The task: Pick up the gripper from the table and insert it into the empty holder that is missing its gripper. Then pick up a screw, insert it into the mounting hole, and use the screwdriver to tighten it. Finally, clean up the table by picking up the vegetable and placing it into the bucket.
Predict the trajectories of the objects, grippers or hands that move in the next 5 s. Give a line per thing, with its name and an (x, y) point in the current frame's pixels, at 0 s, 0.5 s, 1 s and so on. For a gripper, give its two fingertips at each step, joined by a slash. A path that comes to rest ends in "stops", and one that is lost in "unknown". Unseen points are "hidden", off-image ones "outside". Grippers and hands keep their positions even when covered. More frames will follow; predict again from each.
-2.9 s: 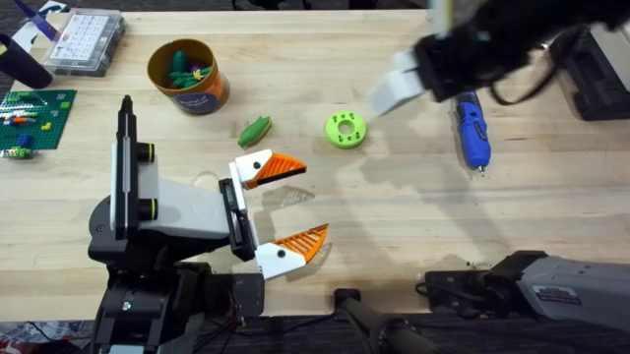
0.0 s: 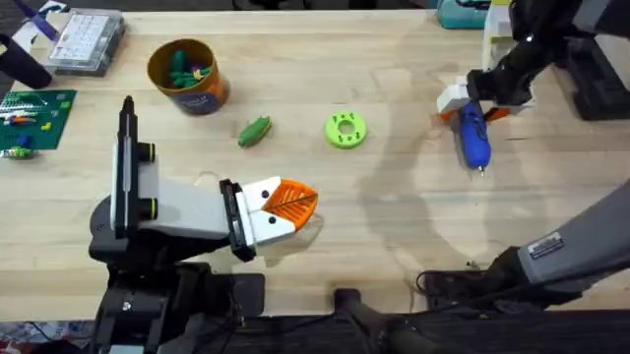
blue electric screwdriver: (472, 129) (470, 127) (470, 126) (497, 75) (523, 26) hidden hidden hidden (270, 12) (254, 25) (242, 29)
right gripper: (442, 120)/(489, 119) (451, 119)/(483, 119) (454, 116)/(481, 117) outside outside outside outside outside outside outside outside

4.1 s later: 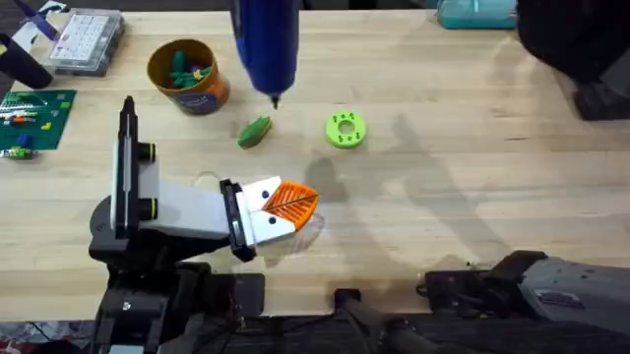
blue electric screwdriver: (265, 18) (252, 26) (241, 30) (236, 35) (223, 52) (215, 66) (211, 72) (212, 80) (214, 86) (217, 91) (219, 96)
right gripper: outside outside outside (200, 0)/(219, 0) (184, 21)/(205, 4) (185, 59)/(204, 22) (187, 74)/(203, 34) (193, 87)/(206, 45) (199, 96)/(210, 55) (204, 104)/(213, 63) (207, 111)/(215, 68)

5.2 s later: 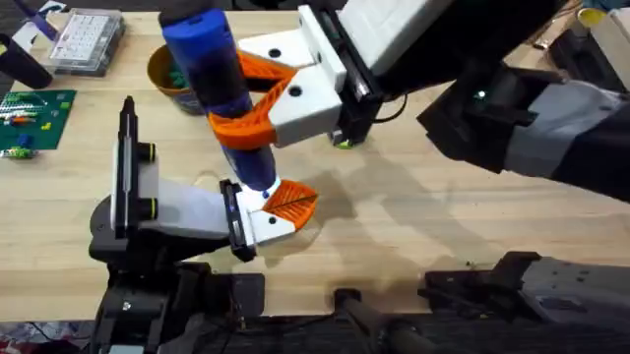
blue electric screwdriver: (219, 97) (219, 99) (217, 102) (217, 104) (217, 107) (219, 110) (221, 114) (222, 116) (220, 115) (218, 107) (222, 94)
right gripper: (208, 114)/(216, 71) (207, 117)/(215, 74) (205, 120)/(213, 77) (205, 122)/(212, 79) (205, 125)/(211, 82) (207, 130)/(213, 86) (211, 137)/(215, 90) (213, 140)/(217, 91) (211, 137)/(216, 90) (206, 123)/(212, 83) (208, 108)/(215, 69)

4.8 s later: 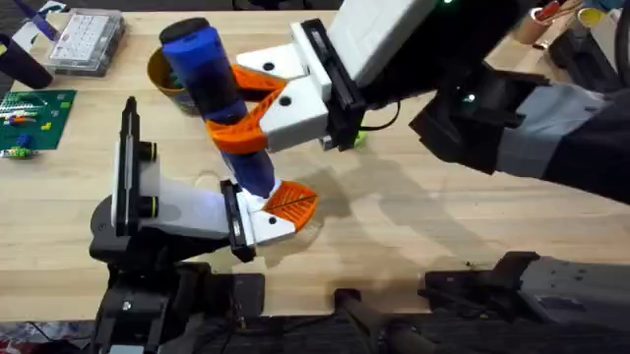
blue electric screwdriver: (218, 107) (229, 75) (271, 45) (318, 29) (390, 66) (446, 96) (441, 101) (437, 105) stops
left gripper: (317, 195)/(317, 197) (317, 195)/(317, 197) (318, 194)/(318, 196) (318, 193)/(318, 195) (316, 190)/(316, 192) (314, 185)/(316, 191) (308, 174)/(322, 204) (302, 162)/(327, 214) (291, 130)/(324, 179) (270, 68)/(313, 99) (239, 55)/(282, 77)
right gripper: (206, 122)/(212, 83) (212, 87)/(220, 49) (243, 38)/(257, 22) (283, 11)/(300, 8) (361, 63)/(373, 51) (423, 107)/(432, 84) (420, 118)/(432, 83) (418, 124)/(432, 79) (421, 81)/(439, 41) outside (441, 33)/(472, 15)

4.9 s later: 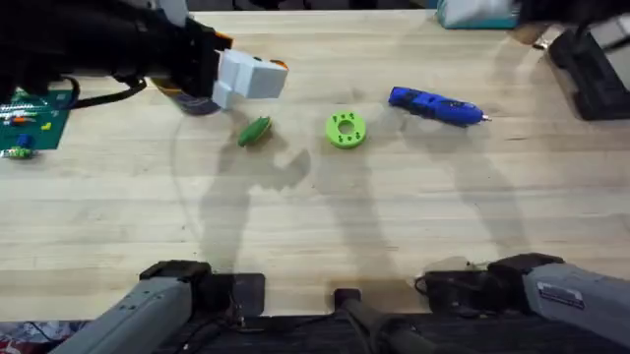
left gripper: (242, 48)/(287, 68) (224, 84)/(262, 112) (240, 106)/(276, 134) (242, 116)/(276, 144) (248, 125)/(271, 145) (251, 129)/(268, 143) (251, 129)/(268, 143) (251, 129)/(268, 143) (249, 129)/(265, 143) (243, 124)/(258, 139) (232, 116)/(250, 129)
right gripper: (439, 20)/(468, 0) (447, 85)/(492, 74) (448, 94)/(492, 83) (445, 100)/(490, 87) (444, 102)/(489, 88) (444, 102)/(489, 88) (444, 102)/(489, 88) (444, 102)/(489, 88) (445, 106)/(491, 92) (450, 110)/(501, 98) (450, 115)/(512, 105)

